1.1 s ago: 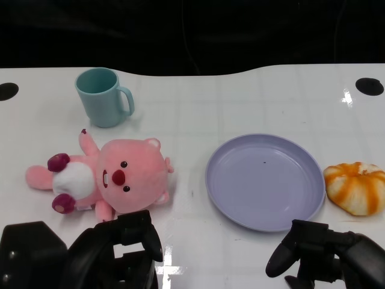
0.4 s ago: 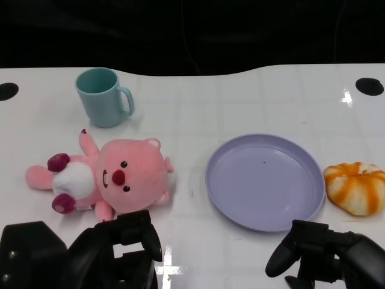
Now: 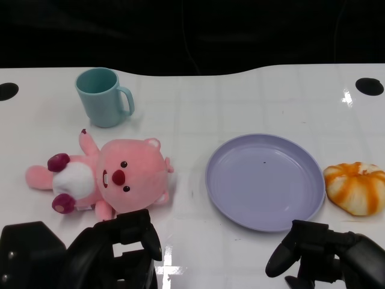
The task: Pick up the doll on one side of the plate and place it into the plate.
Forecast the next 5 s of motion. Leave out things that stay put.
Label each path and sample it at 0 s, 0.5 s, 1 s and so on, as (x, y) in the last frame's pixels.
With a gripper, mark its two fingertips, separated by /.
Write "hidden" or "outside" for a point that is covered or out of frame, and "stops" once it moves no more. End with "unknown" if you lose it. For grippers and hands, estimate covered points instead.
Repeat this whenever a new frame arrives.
pink plush doll: (108, 176) (108, 176) (108, 176) (108, 176) (108, 176) (108, 176) (108, 175) (109, 169) (110, 172) (119, 184) (150, 166)
left gripper: (152, 261)/(159, 260) (149, 242)/(165, 233) (152, 239)/(152, 174) (126, 223)/(130, 150) (100, 208)/(108, 125) (90, 202)/(100, 131) (91, 200)/(99, 151) (93, 191)/(99, 151) (92, 194)/(100, 155) (99, 202)/(108, 163) (132, 183)/(142, 143)
right gripper: (286, 277)/(269, 275) (285, 276)/(268, 274) (277, 275)/(260, 272) (275, 274)/(258, 272) (274, 274)/(257, 272) (272, 276)/(256, 274) (272, 278)/(255, 277) (274, 279)/(257, 278) (274, 278)/(257, 276) (277, 278)/(261, 275) (279, 282)/(262, 280)

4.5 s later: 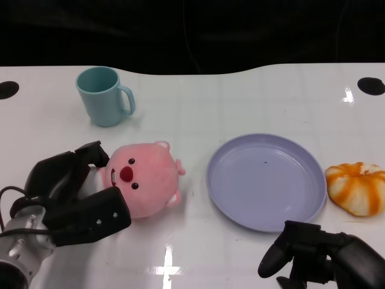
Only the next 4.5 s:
pink plush doll: (119, 184) (150, 166) (187, 149) (237, 140) (255, 151) (258, 161) (260, 169) stops
left gripper: (99, 202)/(108, 163) (132, 183)/(142, 143) (168, 165)/(180, 125) (214, 156)/(227, 115) (229, 164)/(241, 123) (232, 172)/(248, 113) (234, 178)/(252, 107) (231, 180)/(243, 123) (188, 178)/(217, 176) (167, 228)/(180, 231)
right gripper: (277, 278)/(261, 275) (279, 282)/(262, 280) (280, 285)/(263, 283) (279, 286)/(262, 283) (277, 286)/(260, 284) (278, 286)/(261, 283) (279, 285)/(263, 283) (280, 284)/(264, 281) (279, 284)/(262, 281) (277, 282)/(260, 280)

